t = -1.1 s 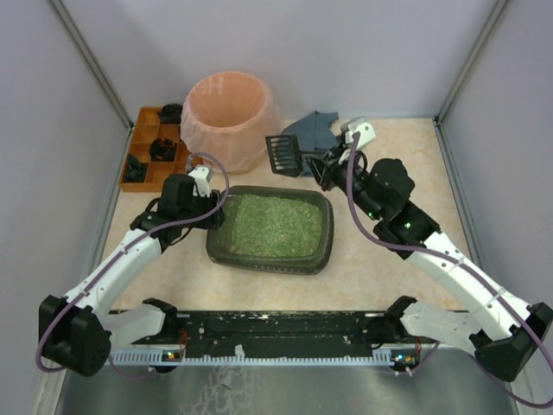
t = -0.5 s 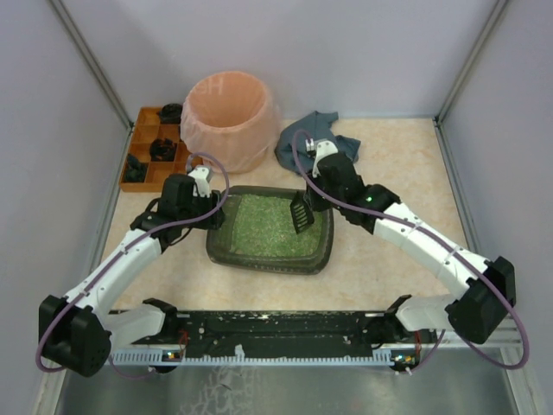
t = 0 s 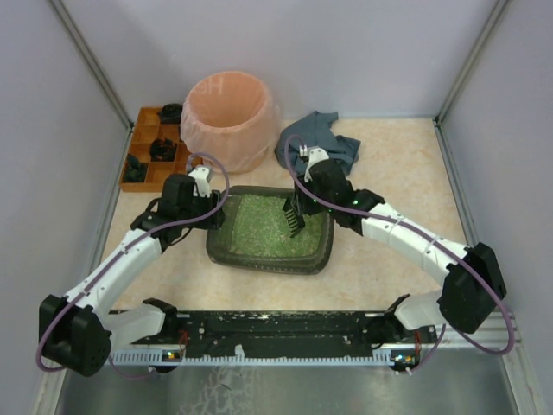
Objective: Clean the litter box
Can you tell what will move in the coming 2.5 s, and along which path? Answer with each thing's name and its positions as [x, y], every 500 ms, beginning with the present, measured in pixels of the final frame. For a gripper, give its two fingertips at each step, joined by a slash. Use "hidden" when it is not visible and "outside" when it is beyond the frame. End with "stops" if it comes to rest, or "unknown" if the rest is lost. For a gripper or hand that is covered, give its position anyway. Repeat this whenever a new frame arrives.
robot's left gripper: [211, 215]/[226, 217] [210, 214]/[225, 216] [201, 202]/[227, 206] [190, 199]/[217, 203] [179, 209]/[207, 210] [178, 211]/[207, 210]
robot's right gripper: [293, 203]/[301, 201] [304, 199]/[328, 192] [330, 177]/[357, 175] [365, 200]/[391, 202] [367, 222]/[391, 225] [365, 220]/[390, 224]

